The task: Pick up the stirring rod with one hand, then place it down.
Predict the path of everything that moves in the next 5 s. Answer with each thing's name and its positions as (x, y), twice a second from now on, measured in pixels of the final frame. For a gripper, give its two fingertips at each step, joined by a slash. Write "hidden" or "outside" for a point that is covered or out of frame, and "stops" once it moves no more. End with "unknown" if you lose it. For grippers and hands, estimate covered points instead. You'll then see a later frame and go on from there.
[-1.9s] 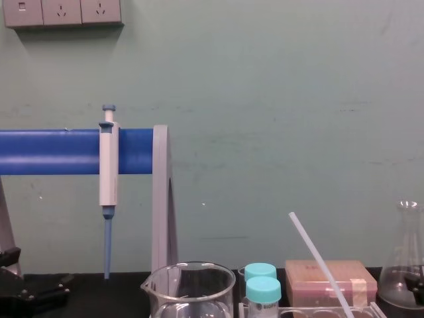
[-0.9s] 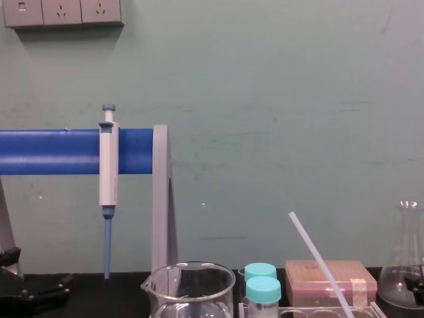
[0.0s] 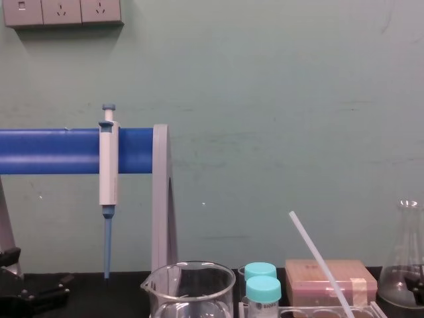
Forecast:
right black gripper: (407, 282)/(423, 253) (376, 261)/(407, 229) (347, 243)/(387, 209) (320, 238)/(356, 209) (301, 238)/(332, 213) (290, 245)/(320, 223) (280, 252)/(307, 233) (284, 249)/(304, 234) (287, 246)/(300, 236) (291, 244)/(299, 238) (295, 242)/(299, 240)

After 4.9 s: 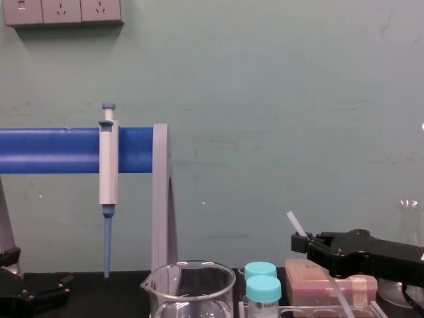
white plastic stirring rod: (334, 286) (333, 264) (337, 222) (346, 188) (360, 191) (369, 204) stops
right black gripper: (295, 242)/(299, 240) (297, 218)/(302, 216) (304, 172)/(309, 170) (317, 136)/(323, 133) (336, 139)/(342, 136) (348, 150)/(354, 147) stops

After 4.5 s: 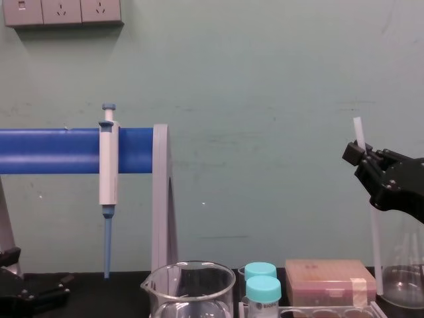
white plastic stirring rod: (370, 206) (370, 206) (370, 206) (370, 206) (370, 206) (363, 209) (353, 215) (349, 232) (345, 247) (344, 261) (344, 270)
right black gripper: (348, 152)/(354, 149) (348, 152)/(354, 149) (348, 152)/(354, 149) (348, 152)/(354, 149) (348, 152)/(354, 149) (340, 154)/(346, 151) (330, 160)/(336, 156) (326, 175)/(331, 172) (321, 191)/(327, 188) (318, 206)/(324, 203) (316, 216)/(322, 213)

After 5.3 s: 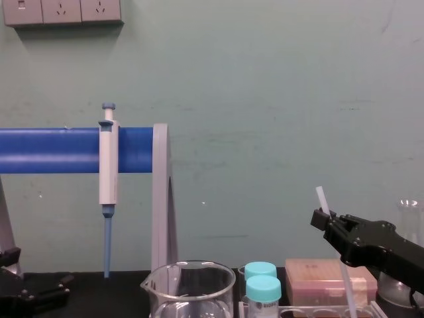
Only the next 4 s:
white plastic stirring rod: (343, 272) (343, 272) (334, 286) stops
right black gripper: (315, 219)/(321, 215) (314, 217)/(320, 214) (303, 219)/(327, 209) (297, 222)/(333, 208) (301, 209)/(338, 197) (341, 170)/(386, 168) (348, 192)/(395, 193) (355, 214)/(404, 218) (361, 231)/(411, 238)

